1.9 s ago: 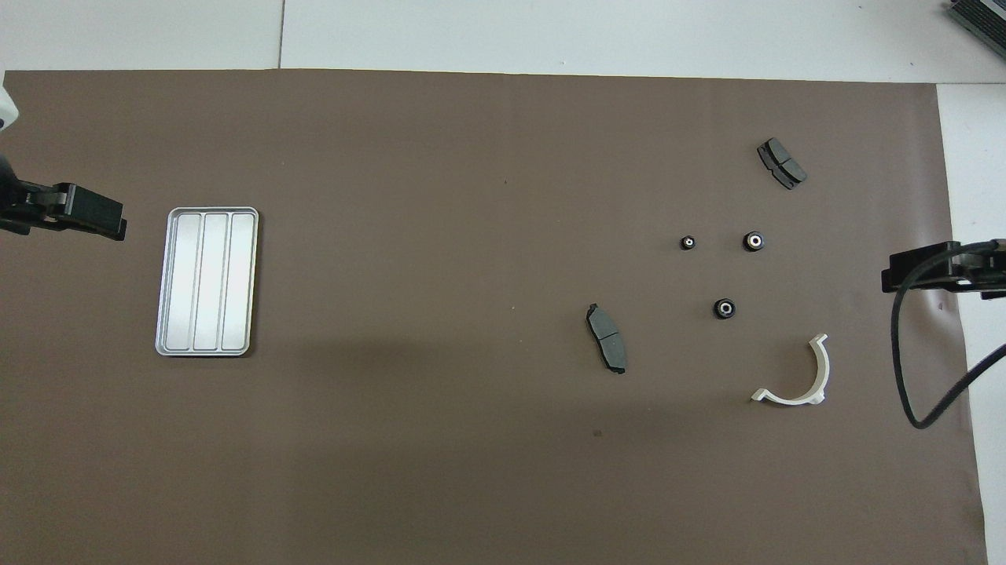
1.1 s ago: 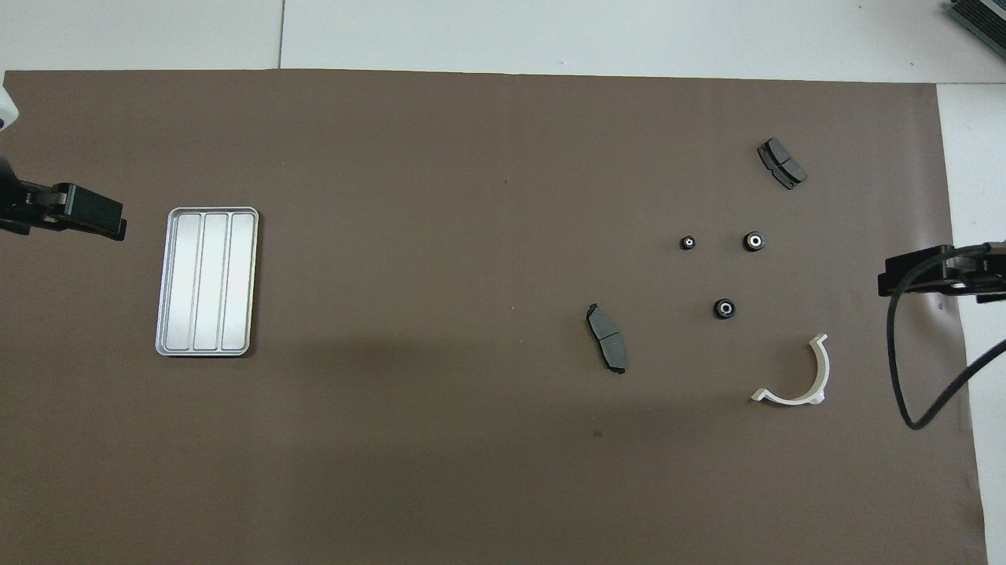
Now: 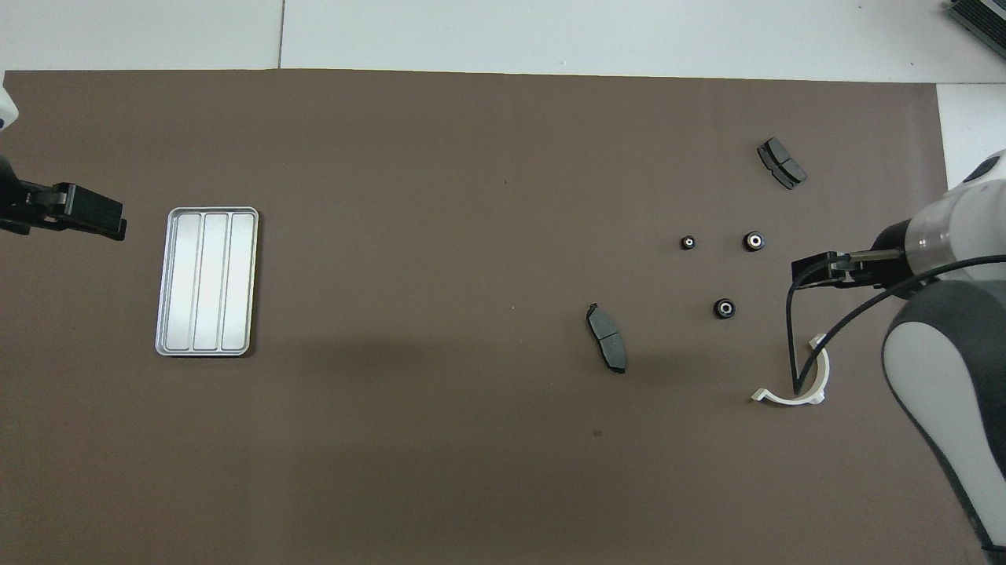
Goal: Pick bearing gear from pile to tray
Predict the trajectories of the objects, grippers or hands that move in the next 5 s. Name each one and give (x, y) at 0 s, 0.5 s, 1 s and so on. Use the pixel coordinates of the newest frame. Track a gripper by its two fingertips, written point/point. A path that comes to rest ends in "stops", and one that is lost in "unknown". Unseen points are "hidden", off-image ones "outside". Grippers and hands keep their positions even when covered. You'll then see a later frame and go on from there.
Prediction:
robot's right gripper: (874, 278)/(799, 280) (824, 278)/(758, 283) (780, 283)/(721, 290) (760, 289)/(705, 294) (755, 298)/(702, 306) (751, 304)/(701, 311) (745, 307)/(705, 313) (745, 303)/(707, 308) (740, 304)/(711, 308) (735, 303)/(716, 306) (744, 284)/(723, 284)

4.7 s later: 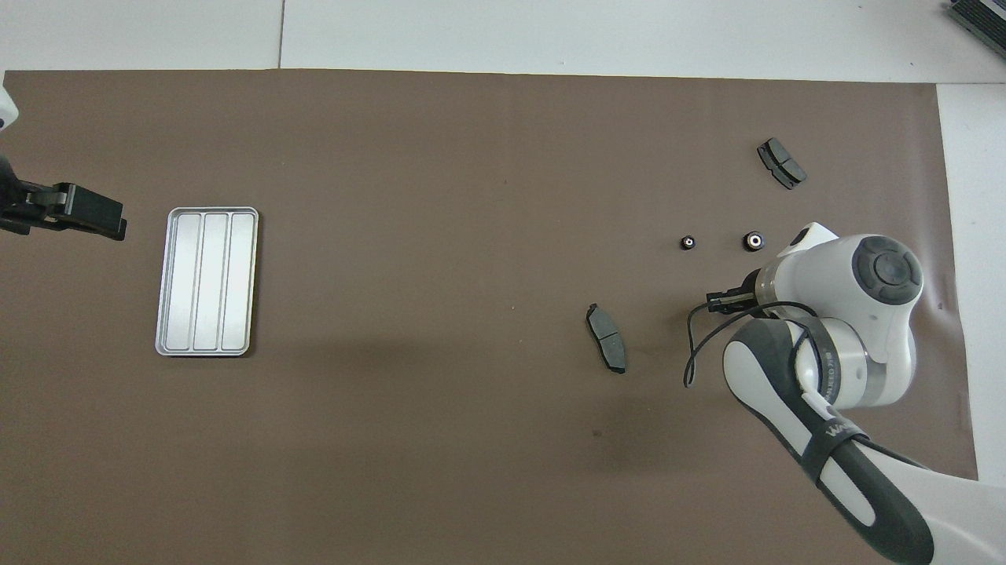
robot's left gripper: (114, 228)/(23, 223) (114, 228)/(23, 223) (114, 228)/(23, 223) (114, 228)/(23, 223) (114, 228)/(23, 223) (114, 228)/(23, 223) (114, 228)/(23, 223) (122, 228)/(31, 222) (224, 216)/(138, 206) (396, 265)/(319, 264) (477, 261)/(412, 264)
robot's right gripper: (737, 300)/(718, 303) (730, 277)/(707, 276) (644, 267)/(621, 263) (539, 266)/(517, 260) (497, 289)/(477, 284) (498, 288)/(478, 283) (501, 292)/(469, 284) (547, 266)/(490, 252) (660, 220)/(598, 210) (752, 205)/(691, 208) (791, 213)/(734, 222)

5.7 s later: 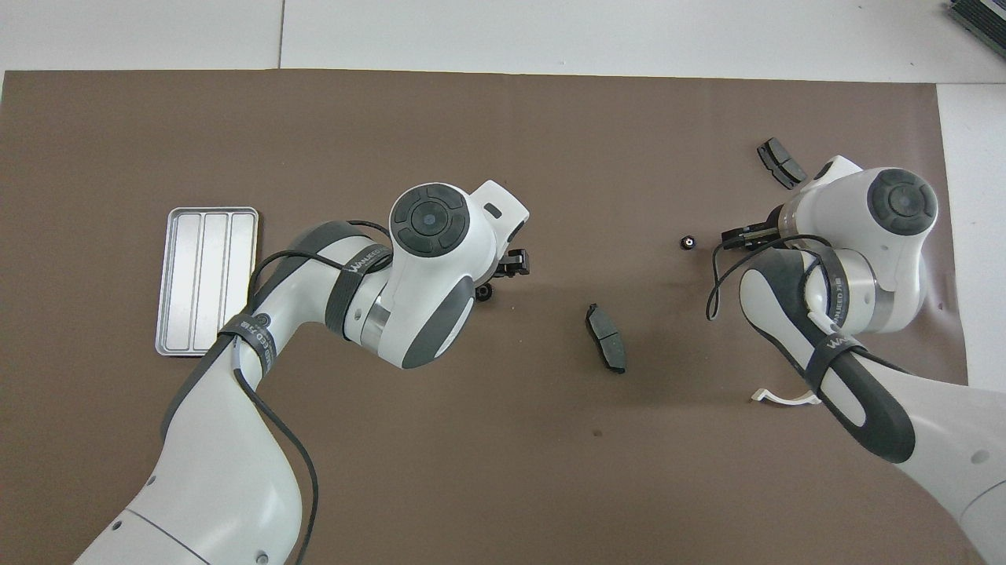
robot's left gripper: (507, 268)/(454, 272) (501, 266)/(452, 270) (500, 282)/(452, 285) (510, 295)/(463, 297) (504, 298)/(462, 298) (498, 301)/(469, 301) (494, 300)/(471, 300) (497, 296)/(474, 296) (500, 292)/(474, 291) (497, 290)/(476, 290) (449, 246)/(428, 246)
robot's right gripper: (781, 232)/(734, 239) (786, 235)/(744, 240) (781, 235)/(744, 240) (764, 237)/(745, 239) (763, 233)/(744, 235) (759, 223)/(738, 224) (752, 223)/(731, 224) (747, 224)/(726, 224) (746, 224)/(725, 224) (742, 224)/(721, 224) (724, 228)/(703, 227)

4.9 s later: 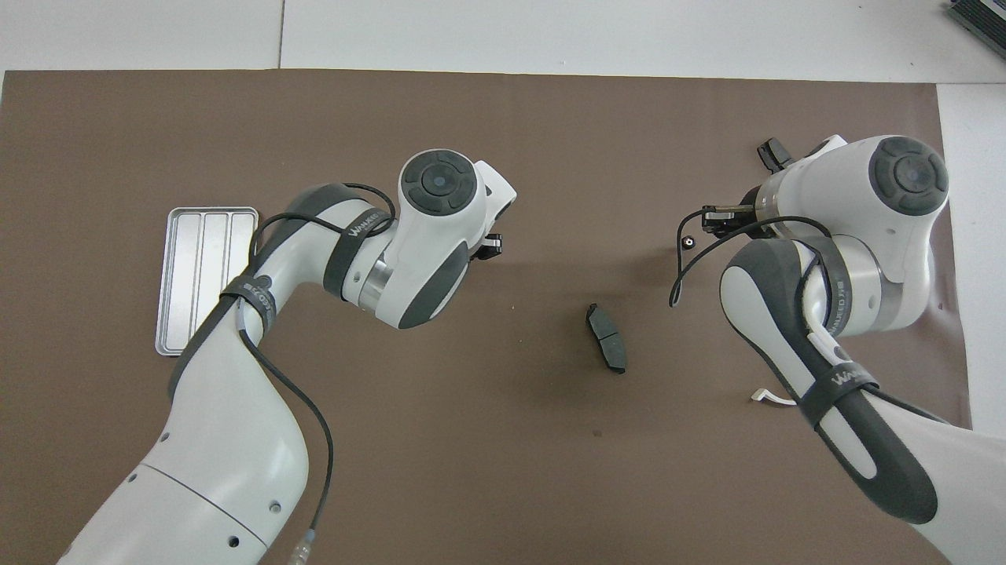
robot's left gripper: (467, 256)/(446, 256) (345, 209)/(323, 206) (221, 227)/(201, 221) (227, 264)/(208, 257) (230, 261)/(190, 247) (283, 226)/(239, 219) (395, 238)/(353, 235) (466, 273)/(430, 268) (490, 279)/(456, 274) stops
robot's right gripper: (733, 226)/(712, 225) (641, 251)/(620, 248) (557, 280)/(536, 276) (498, 290)/(478, 285) (493, 292)/(474, 287) (512, 294)/(460, 281) (619, 233)/(561, 224) (713, 203)/(654, 204) (724, 212)/(669, 220) (716, 228)/(668, 236) (712, 237)/(673, 244)

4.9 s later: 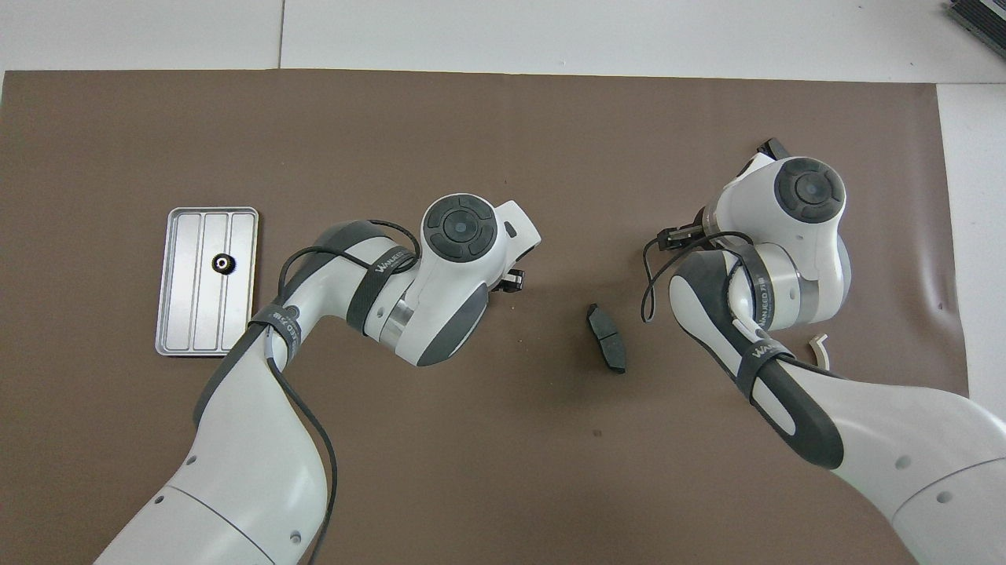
robot's left gripper: (492, 283)/(461, 277) (495, 292)/(463, 286) (493, 296)/(462, 290) (490, 296)/(469, 292) (485, 291)/(466, 287) (411, 229)/(389, 227) (267, 218)/(245, 212) (199, 254)/(180, 247) (192, 290)/(174, 282) (197, 301)/(177, 292) (208, 287)/(171, 272)
robot's right gripper: (712, 236)/(671, 242) (710, 242)/(678, 247) (705, 243)/(683, 246) (700, 243)/(687, 245) (703, 235)/(690, 237) (686, 237)/(673, 237) (591, 257)/(577, 256) (521, 291)/(507, 289) (509, 298)/(496, 296) (523, 299)/(481, 292) (546, 274)/(491, 262)

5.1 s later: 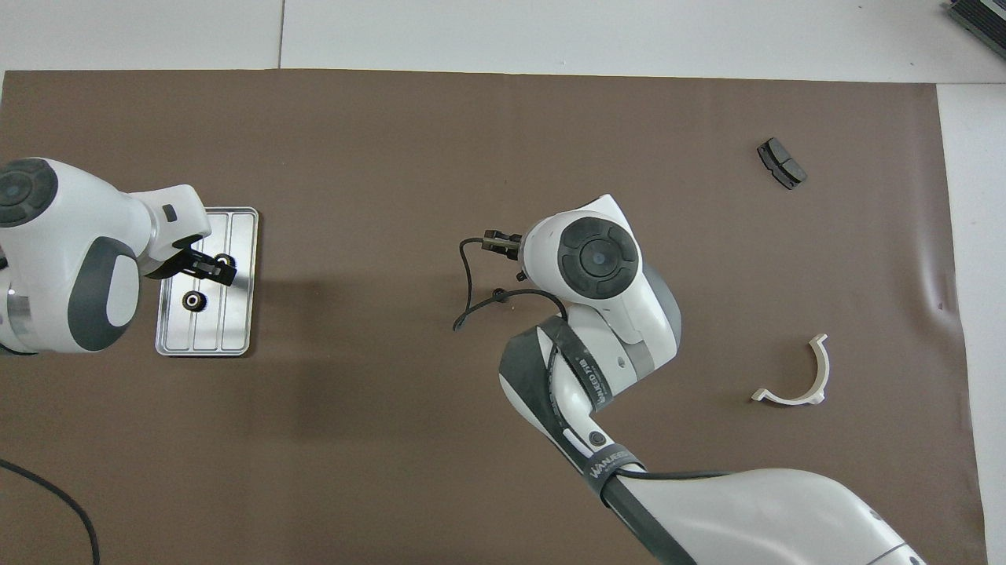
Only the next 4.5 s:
robot's left gripper: (226, 274)/(187, 260) (361, 269)/(323, 265) (455, 275)/(426, 275) (488, 276)/(461, 275) (500, 272)/(473, 272) (510, 284)/(483, 283) (512, 291)/(486, 290) (510, 291)/(487, 290) (504, 291)/(490, 291) (484, 272)/(470, 271)
robot's right gripper: (563, 257)/(507, 243) (677, 205)/(616, 193) (831, 208)/(758, 198) (953, 262)/(866, 253) (988, 280)/(900, 269) (967, 276)/(878, 270) stops

